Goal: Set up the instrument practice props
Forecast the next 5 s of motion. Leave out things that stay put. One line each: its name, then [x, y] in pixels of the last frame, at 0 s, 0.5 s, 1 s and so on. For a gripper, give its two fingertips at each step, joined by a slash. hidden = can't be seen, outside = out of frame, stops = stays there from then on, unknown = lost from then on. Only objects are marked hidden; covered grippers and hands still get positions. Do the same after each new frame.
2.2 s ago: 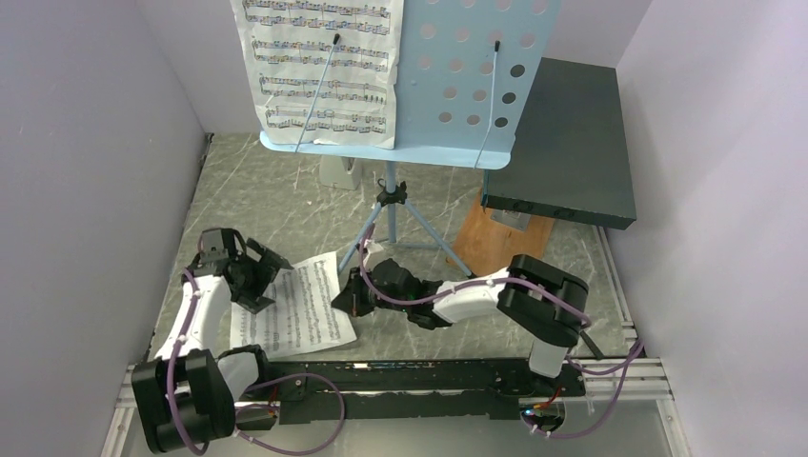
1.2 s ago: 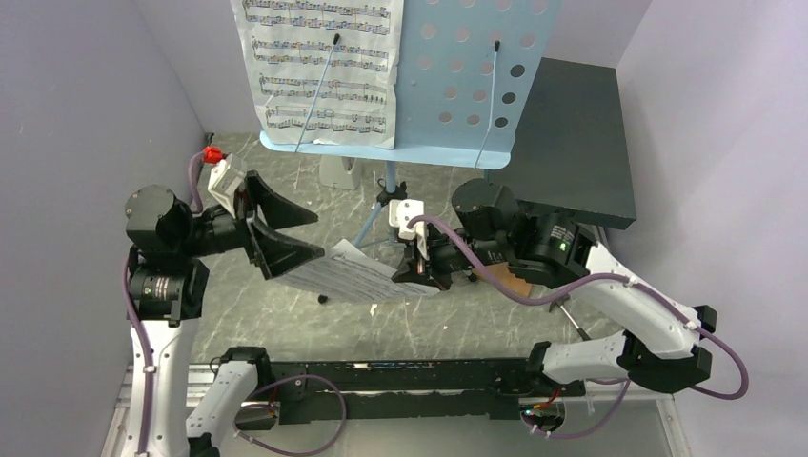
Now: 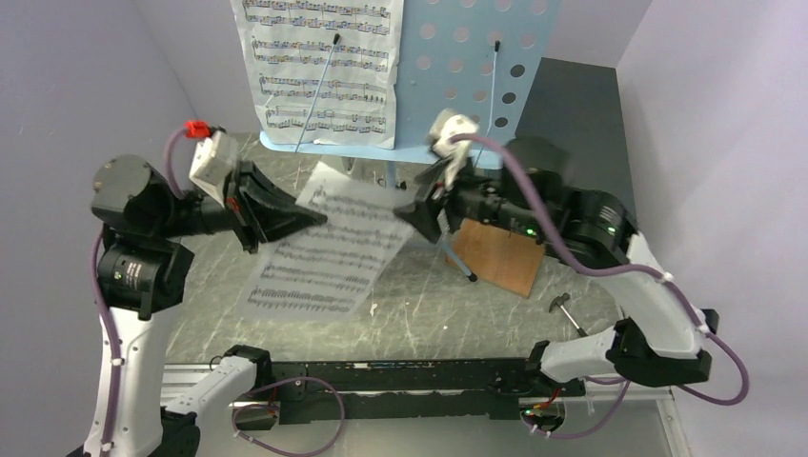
sheet music page: [331, 242] [356, 138] [366, 90] [375, 83] [393, 77] [414, 73] [428, 71] [439, 75] [449, 77] stops
robot's left gripper: [326, 213]/[326, 213] [326, 83]/[326, 83] [320, 35]/[320, 35] [327, 19]/[327, 19] [343, 8]/[343, 8] [373, 10]/[373, 10] [381, 8]/[381, 8] [383, 7]/[383, 7] [412, 14]/[412, 14] [411, 9]/[418, 27] outside/[386, 44]
robot's right gripper: [396, 210]/[416, 179] [554, 94]/[585, 93] [474, 94]/[508, 91] [483, 91]/[504, 90] [487, 86]/[489, 86] [491, 88]/[492, 88] [497, 90]/[498, 90] [498, 89]/[499, 89] [496, 89]/[497, 89] [492, 91]/[497, 90] [475, 106]/[502, 102]

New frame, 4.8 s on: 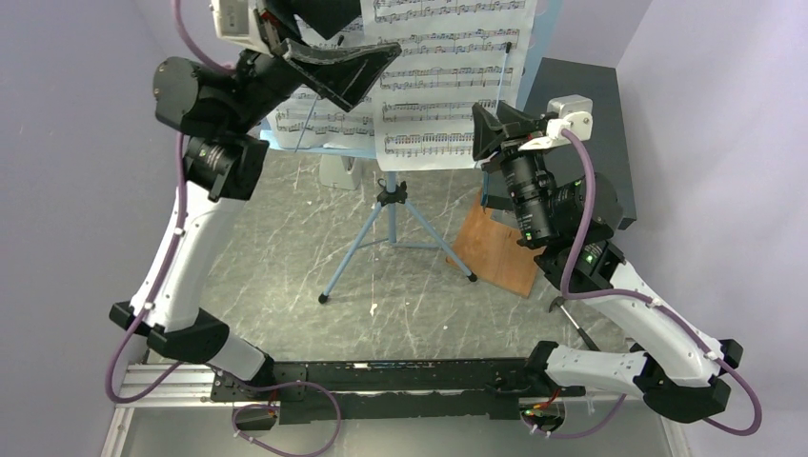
white metronome: [340, 168] [340, 168] [340, 168] [340, 168] [340, 168] [340, 168] [334, 169] [318, 174] [255, 262] [255, 285] [261, 285]
robot's left gripper: outside/[398, 42] [325, 39]/[357, 86] [265, 202]/[301, 221] [287, 268]/[321, 258] [291, 189]/[315, 174] [319, 124]/[346, 119] [327, 132]/[344, 132] [300, 159]/[319, 159] [232, 220]/[254, 218] [233, 241]/[253, 238] [234, 252]/[259, 247]
robot's right gripper: [476, 103]/[496, 100] [473, 130]/[525, 113] [447, 244]/[474, 194] [377, 331]/[386, 287] [369, 320]/[386, 282] [371, 312]/[390, 274] [374, 310]/[394, 272] [369, 304]/[394, 271] [367, 297]/[394, 268] [341, 293]/[371, 272] [336, 279]/[355, 273]

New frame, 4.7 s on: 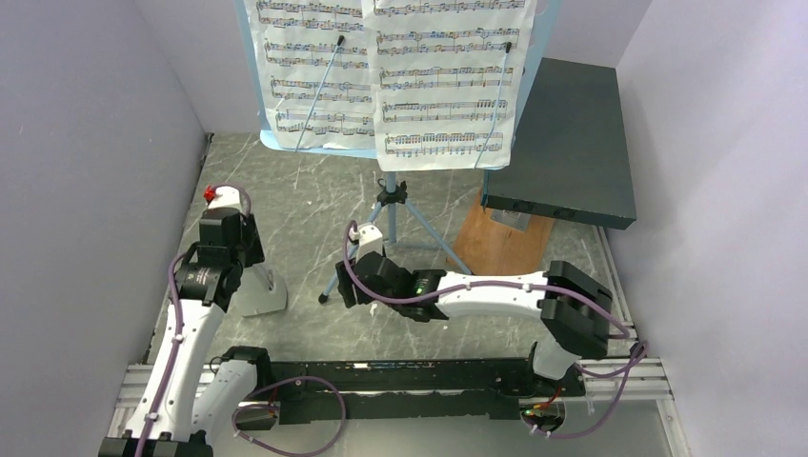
sheet music page: [448, 81] [448, 81] [437, 78] [420, 75] [404, 71] [396, 64] [399, 55] [415, 46] [427, 40] [437, 35] [437, 35]
sheet music page: [326, 71] [326, 71] [316, 67] [301, 61] [288, 56] [284, 49] [290, 42] [307, 36] [320, 31] [332, 28] [332, 28]
light blue music stand: [395, 126] [395, 126] [386, 124] [373, 118] [362, 111] [359, 104] [361, 97] [374, 89] [383, 84] [391, 80] [391, 80]
robot's left gripper: [233, 249]/[253, 245] [229, 251]/[267, 244] [218, 248]/[259, 239] [217, 248]/[258, 239] [217, 248]/[258, 239] [217, 248]/[258, 239] [217, 248]/[258, 239] [217, 248]/[258, 239] [218, 248]/[259, 239] [221, 253]/[262, 243] [227, 279]/[259, 249]
robot's right gripper: [340, 287]/[362, 276] [331, 271]/[349, 267] [329, 261]/[340, 261] [317, 249]/[326, 249] [307, 240]/[316, 239] [306, 229]/[314, 228] [308, 220]/[316, 219] [321, 212]/[328, 210] [337, 200]/[343, 199] [340, 203]/[366, 197] [354, 233]/[384, 221]

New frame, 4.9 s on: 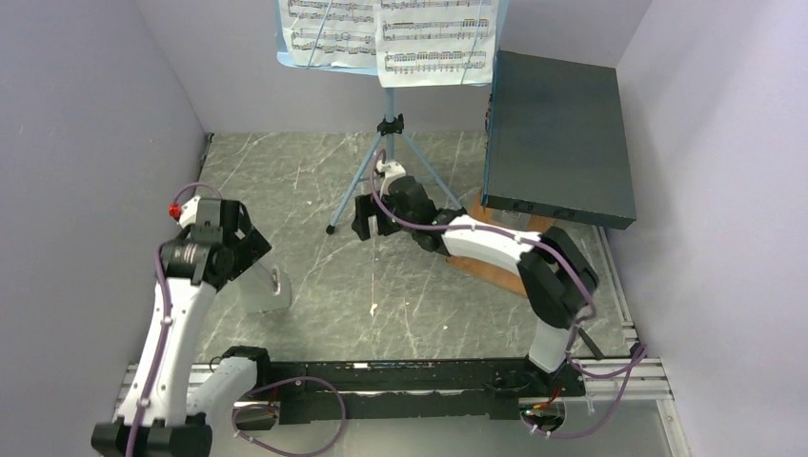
white metronome: [263, 284] [263, 284] [263, 284] [273, 287] [296, 274] [312, 260] [317, 256] [319, 253] [323, 262] [326, 277] [329, 283]
robot's left gripper: [225, 278]/[259, 251] [238, 289]/[255, 250] [240, 289]/[251, 254] [252, 288]/[258, 265] [293, 286]/[294, 262] [322, 273]/[321, 251] [323, 272]/[322, 250] [323, 265]/[321, 243] [318, 267]/[320, 244] [299, 275]/[320, 262] [307, 256]/[325, 263]
robot's right gripper: [353, 227]/[383, 216] [372, 265]/[402, 248] [374, 286]/[401, 264] [350, 309]/[375, 284] [315, 314]/[344, 290] [316, 302]/[351, 288] [323, 300]/[356, 289] [343, 294]/[347, 293] [352, 302]/[385, 284] [367, 305]/[389, 281] [347, 307]/[359, 282]

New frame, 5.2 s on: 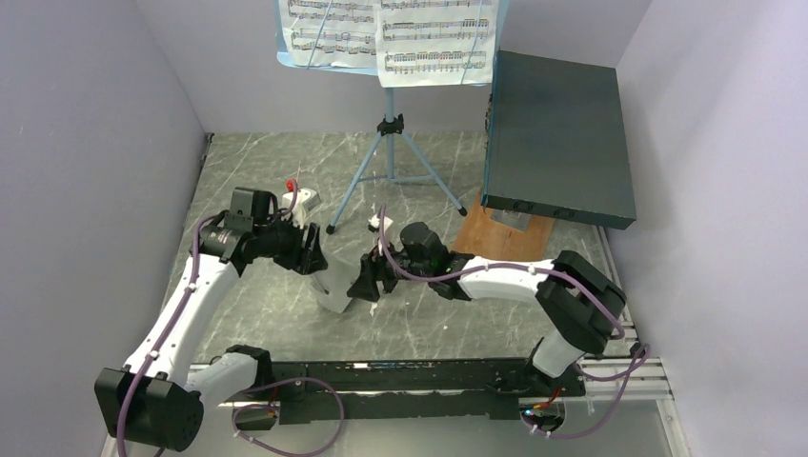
white metronome: [332, 284] [333, 291] [331, 291] [328, 287] [327, 284] [330, 277] [342, 273] [341, 271] hidden [354, 281] [368, 301]
robot's left gripper: [309, 255]/[326, 264] [312, 261]/[328, 270] [313, 260]/[328, 270] [310, 255]/[326, 264] [303, 254]/[321, 261] [295, 258]/[317, 254] [315, 256]/[349, 242] [269, 235]/[306, 216] [226, 256]/[264, 233] [264, 257]/[304, 246] [345, 262]/[361, 288]
robot's right gripper: [348, 293]/[360, 279] [351, 297]/[359, 291] [350, 297]/[353, 294] [348, 292]/[348, 292] [347, 282]/[347, 282] [356, 266]/[381, 262] [366, 283]/[394, 268] [333, 272]/[371, 259] [330, 267]/[357, 259] [352, 279]/[369, 260] [376, 302]/[375, 277]

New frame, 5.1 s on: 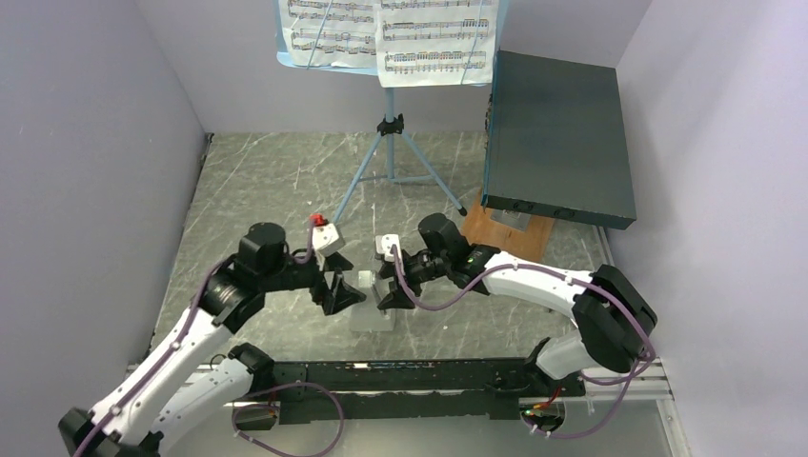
white metronome: [371, 306] [374, 310] [377, 313] [380, 314] [381, 316] [381, 316] [384, 317] [380, 315] stops
robot's left gripper: [353, 266]/[365, 295] [365, 281]/[369, 309] [371, 287]/[373, 310] [376, 288]/[377, 314] [379, 291]/[380, 314] [379, 291]/[379, 314] [376, 290]/[377, 313] stops
robot's right gripper: [378, 306]/[376, 282] [383, 310]/[380, 286] [381, 312]/[382, 277] [382, 312]/[383, 281] [388, 314]/[390, 280] [389, 315]/[390, 285] [388, 313]/[389, 290] [389, 304]/[390, 294] [387, 312]/[392, 279] [381, 313]/[384, 282] [378, 310]/[379, 285]

